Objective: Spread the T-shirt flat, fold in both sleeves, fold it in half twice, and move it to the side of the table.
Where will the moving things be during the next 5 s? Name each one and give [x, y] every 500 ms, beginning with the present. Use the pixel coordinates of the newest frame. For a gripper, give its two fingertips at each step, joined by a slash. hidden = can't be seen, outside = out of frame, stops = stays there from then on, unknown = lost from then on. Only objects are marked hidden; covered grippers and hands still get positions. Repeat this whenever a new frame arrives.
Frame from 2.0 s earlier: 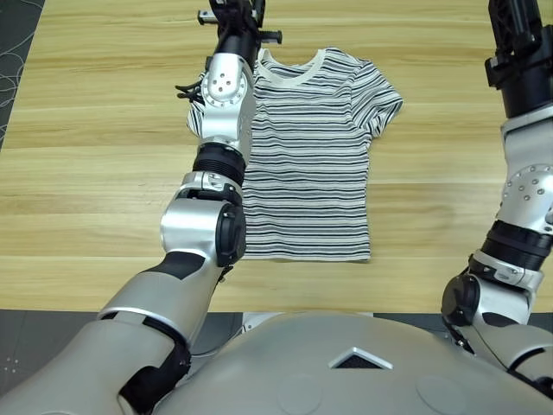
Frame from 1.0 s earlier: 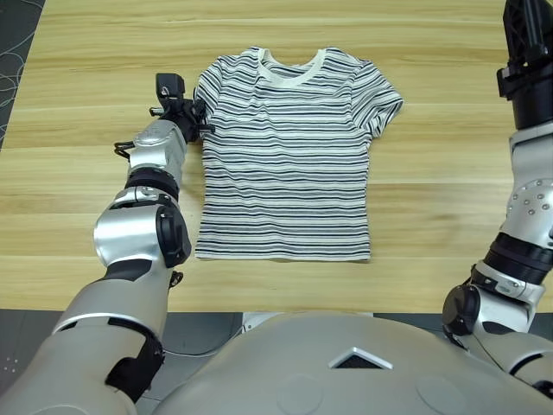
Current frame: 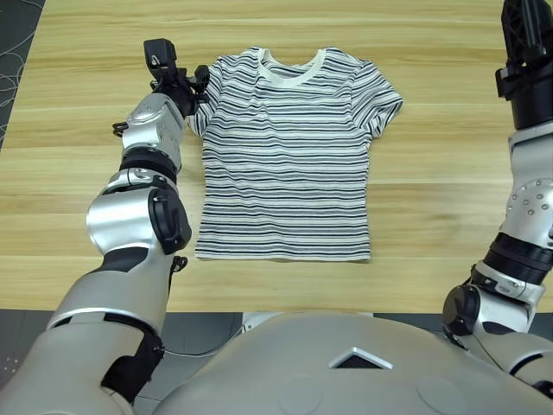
left gripper: [175, 71]/[204, 67] [188, 85]/[210, 85] [197, 94]/[213, 97] [197, 96]/[202, 97] [194, 93]/[200, 94] [184, 84]/[194, 84] [174, 73]/[188, 71] [181, 82]/[198, 80] [184, 90]/[197, 90] [193, 93]/[198, 94] [214, 93]/[218, 95]

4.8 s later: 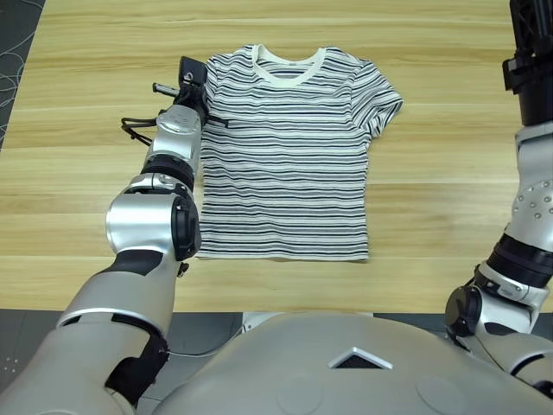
left gripper: [201, 90]/[206, 92] [233, 97]/[237, 99] [254, 102]/[257, 105] [257, 105]/[259, 110] [254, 99]/[259, 114] [245, 69]/[261, 84] [227, 49]/[250, 57] [211, 56]/[233, 64] [193, 40]/[218, 46] [182, 19]/[211, 24] [180, 6]/[213, 8]
right gripper: outside outside outside outside outside outside outside [406, 107]/[423, 115] [392, 93]/[408, 104] [376, 80]/[388, 89] [365, 74]/[371, 78]

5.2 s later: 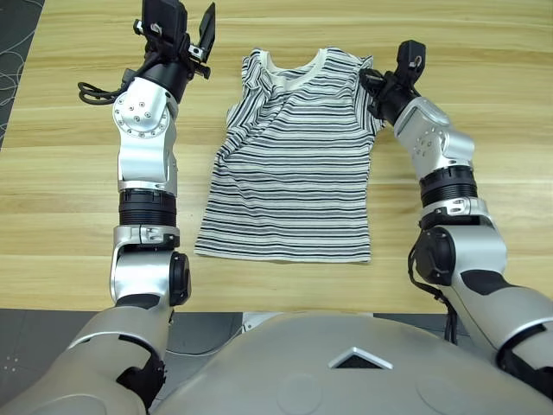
left gripper: [180, 0]/[214, 2] [189, 0]/[224, 2] [196, 0]/[231, 3] [195, 0]/[231, 2] [196, 2]/[230, 8] [197, 59]/[228, 70] [193, 190]/[221, 197] [200, 226]/[221, 231] [210, 238]/[222, 242] [219, 247]/[224, 250] [227, 249]/[231, 253]
right gripper: [360, 72]/[365, 73] [316, 91]/[320, 90] [312, 99]/[316, 97] [306, 91]/[317, 95] [335, 58]/[348, 62] [381, 78]/[395, 79] [386, 202]/[397, 202] [373, 233]/[383, 232] [355, 241]/[365, 239] [342, 246]/[349, 244] [349, 246]/[354, 244]

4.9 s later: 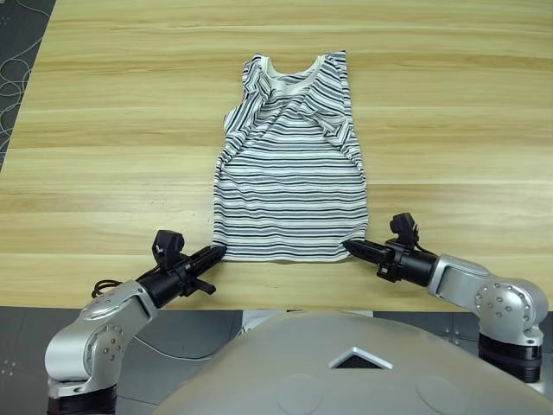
black and white striped T-shirt: [293, 163] [305, 175] [308, 173] [305, 149] [311, 135] [311, 128] stops
left gripper: [222, 245]/[226, 248] [245, 266]/[249, 271] [238, 250]/[243, 254] [222, 152]/[227, 156] [239, 115]/[245, 120] [240, 87]/[246, 90] [239, 81]/[245, 85] [227, 74]/[242, 72] [221, 74]/[242, 68] [243, 114]/[266, 122] [243, 136]/[264, 143]
right gripper: [343, 244]/[347, 242] [374, 256]/[379, 252] [378, 239]/[383, 236] [384, 158]/[388, 156] [381, 104]/[386, 102] [373, 81]/[378, 78] [375, 79]/[379, 77] [369, 63]/[381, 71] [362, 53]/[379, 77] [389, 117]/[401, 145] [373, 139]/[385, 163]

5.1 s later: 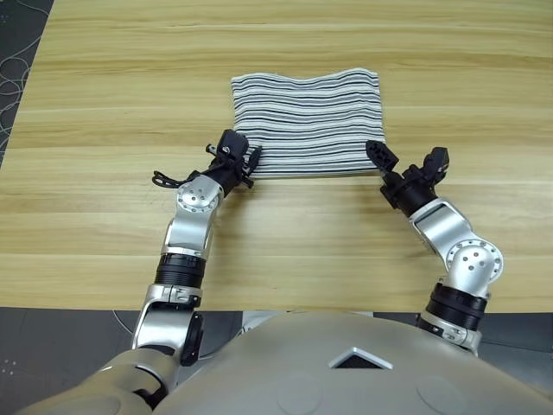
black and white striped T-shirt: [308, 125] [306, 125] [306, 124] [307, 122] [319, 120] [325, 115] [306, 111] [279, 110] [279, 110] [279, 110] [276, 115]
left gripper: [242, 139]/[262, 146] [240, 137]/[260, 144] [241, 132]/[261, 140] [236, 111]/[257, 121] [252, 125]/[270, 137] [267, 145]/[282, 160] [275, 151]/[289, 166] [282, 147]/[296, 163] [282, 139]/[297, 155] [271, 127]/[288, 143] outside
right gripper: [367, 142]/[380, 164] [356, 125]/[370, 156] [354, 125]/[368, 149] [353, 129]/[373, 127] [368, 125]/[389, 117] [381, 113]/[397, 108] [332, 113]/[341, 111] [264, 135]/[271, 133] [275, 128]/[280, 126] [266, 123]/[273, 120] [247, 144]/[258, 132]

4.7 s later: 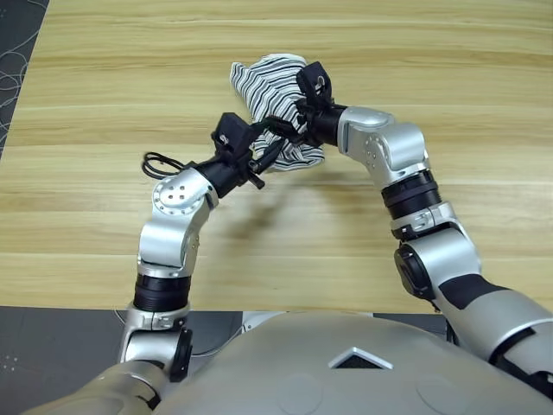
black and white striped T-shirt: [279, 111] [274, 117] [266, 131] [261, 136] [260, 135] [261, 135] [261, 135] [261, 135] [268, 128] [292, 122] [323, 118]
left gripper: [267, 122]/[285, 138] outside outside outside outside outside [216, 44]/[241, 60] [214, 37]/[240, 52] [216, 29]/[242, 45] [265, 55]/[287, 74] [341, 101]/[357, 123]
right gripper: [263, 121]/[270, 118] [237, 159]/[251, 141] [224, 197]/[238, 157] [216, 211]/[223, 158] [203, 191]/[214, 142] [199, 163]/[219, 122] [235, 159]/[257, 113] [254, 150]/[275, 115] [267, 149]/[283, 125] [296, 150]/[311, 127] [334, 147]/[350, 124]

